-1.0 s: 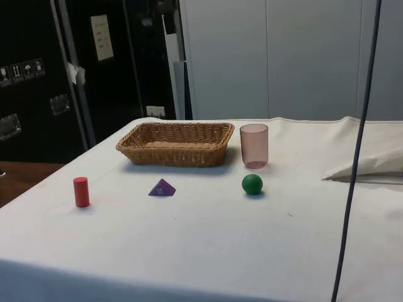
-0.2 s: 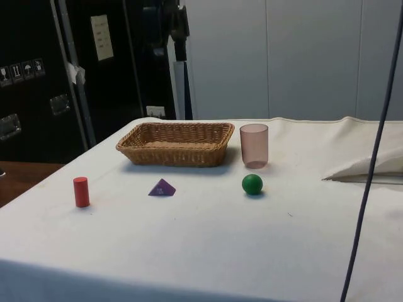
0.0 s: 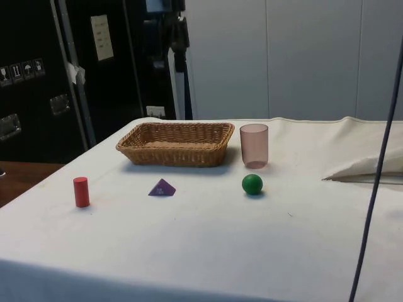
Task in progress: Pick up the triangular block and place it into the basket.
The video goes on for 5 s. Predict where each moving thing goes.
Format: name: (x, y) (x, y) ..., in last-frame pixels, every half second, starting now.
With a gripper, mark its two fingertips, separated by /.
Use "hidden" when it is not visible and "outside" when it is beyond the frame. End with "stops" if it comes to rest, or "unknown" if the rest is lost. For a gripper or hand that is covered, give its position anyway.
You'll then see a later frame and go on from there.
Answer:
purple triangular block: (162, 188) (162, 188) (162, 188) (162, 188) (162, 188) (162, 188) (162, 188) (162, 188) (159, 172) (154, 151) (150, 131)
black robot gripper: (159, 69)/(181, 71) (153, 104)/(173, 96) (144, 127)/(162, 113) (143, 142)/(161, 126) (150, 161)/(166, 143) (156, 179)/(170, 159) (154, 192)/(167, 172) (156, 194)/(163, 184) (153, 177)/(158, 170) (149, 156)/(154, 149) (145, 135)/(150, 128)

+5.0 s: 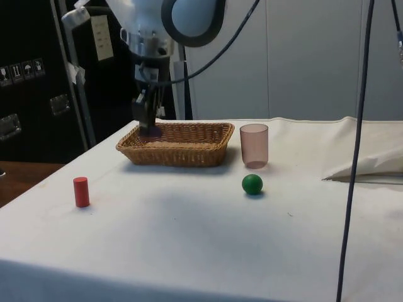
purple triangular block: (150, 131) (156, 119) (166, 118) (176, 126) (182, 137) (185, 142) (187, 142) (190, 136) (192, 143) stops
black robot gripper: (145, 135)/(150, 128) (150, 123)/(156, 118) (161, 121)/(166, 116) (171, 130)/(176, 124) (177, 140)/(182, 134) (180, 146)/(185, 139) (179, 149)/(188, 137) (178, 149)/(190, 135) (180, 149)/(191, 134) (179, 146)/(190, 130) (177, 133)/(189, 118)

